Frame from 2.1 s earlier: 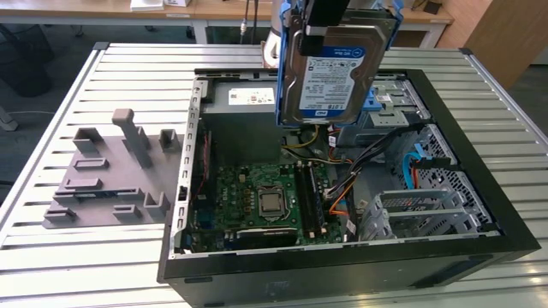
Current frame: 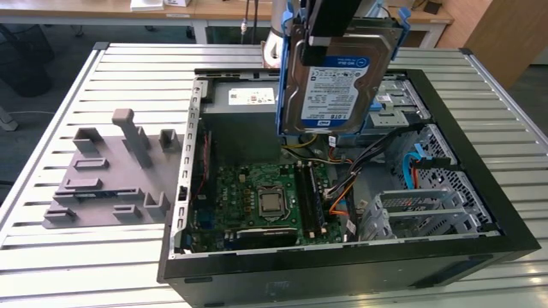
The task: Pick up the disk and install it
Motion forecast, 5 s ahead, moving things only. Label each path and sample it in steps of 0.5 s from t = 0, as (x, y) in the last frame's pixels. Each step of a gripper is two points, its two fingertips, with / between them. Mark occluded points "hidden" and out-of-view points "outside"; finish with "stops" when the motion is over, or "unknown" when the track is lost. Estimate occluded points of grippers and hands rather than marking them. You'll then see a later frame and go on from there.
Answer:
hard disk in blue caddy: (335, 75) (337, 76) (342, 76) (348, 77) (353, 78) (357, 79) (360, 80) (363, 82) (366, 83) (368, 86) (369, 87)
gripper: (308, 49)/(311, 64) (310, 50)/(313, 65) (316, 50)/(320, 65) (322, 50)/(326, 65) (328, 50)/(333, 66) (334, 51)/(339, 66) (338, 51)/(343, 66) (339, 54)/(344, 69) (340, 56)/(345, 72) (341, 58)/(346, 74) (342, 60)/(347, 76)

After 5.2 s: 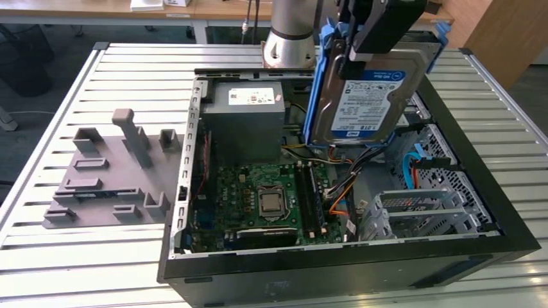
hard disk in blue caddy: (369, 88) (370, 89) (370, 91) (371, 92) (371, 94) (373, 97) (375, 100) (379, 103) (386, 106) (389, 111) (393, 115)
gripper: (342, 61)/(348, 77) (342, 62)/(348, 78) (343, 63)/(348, 79) (343, 64)/(349, 80) (344, 66)/(350, 82) (345, 69)/(351, 85) (346, 72)/(352, 89) (353, 73)/(360, 91) (359, 76)/(366, 93) (362, 82)/(369, 100) (364, 86)/(372, 104)

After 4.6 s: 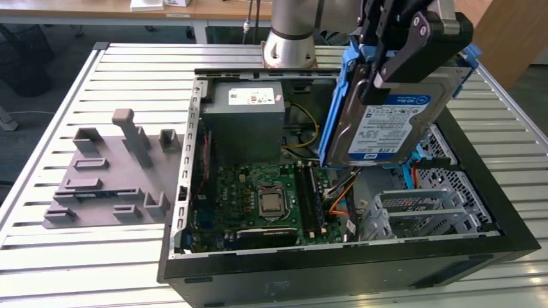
hard disk in blue caddy: (390, 112) (395, 115) (400, 118) (402, 122) (403, 126) (404, 128) (406, 131) (409, 135) (411, 139) (413, 143) (419, 145)
gripper: (363, 83)/(370, 101) (365, 86)/(373, 105) (373, 89)/(381, 107) (376, 95)/(384, 114) (376, 96)/(385, 115) (377, 98)/(385, 118) (378, 103)/(387, 123) (383, 106)/(392, 125) (385, 111)/(393, 130) (388, 115)/(397, 135) (395, 117)/(404, 137)

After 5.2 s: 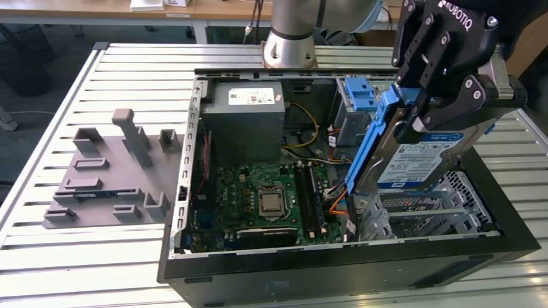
hard disk in blue caddy: (421, 146) (421, 146) (422, 149) (424, 152) (428, 153) (430, 153) (431, 153) (433, 154) (438, 154) (442, 155) (449, 155)
gripper: (396, 117)/(405, 137) (396, 118)/(405, 137) (397, 120)/(406, 140) (399, 123)/(409, 143) (404, 124)/(414, 145) (406, 125)/(416, 145) (407, 125)/(416, 145) (408, 125)/(417, 145) (412, 125)/(423, 145) (419, 126)/(430, 146) (426, 127)/(436, 147)

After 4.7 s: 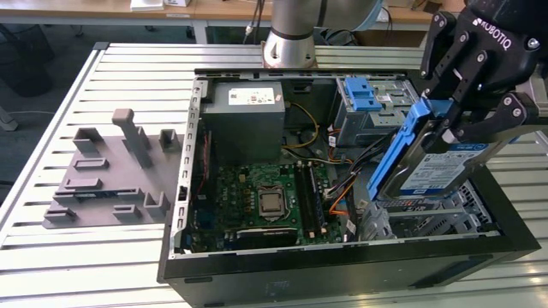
hard disk in blue caddy: (445, 155) (451, 155) (454, 156) (455, 157) (456, 157) (458, 158) (459, 158) (460, 160) stops
gripper: (422, 127)/(432, 147) (428, 128)/(439, 148) (431, 128)/(442, 148) (433, 128)/(444, 148) (436, 129)/(447, 148) (436, 129)/(447, 149) (436, 130)/(448, 150) (438, 132)/(450, 151) (440, 133)/(451, 153) stops

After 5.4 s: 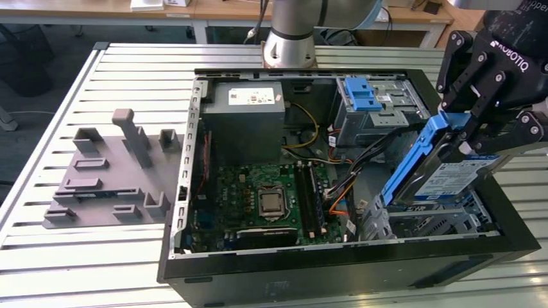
hard disk in blue caddy: (459, 163) (458, 165) (458, 167) (457, 168) (456, 170) (455, 171) (453, 173) (452, 174) stops
gripper: (438, 137)/(449, 156) (438, 138)/(449, 158) (438, 140)/(449, 160) (438, 141)/(449, 161) (436, 143)/(447, 163) (435, 145)/(446, 164) (434, 146)/(444, 166) (433, 148)/(443, 167) stops

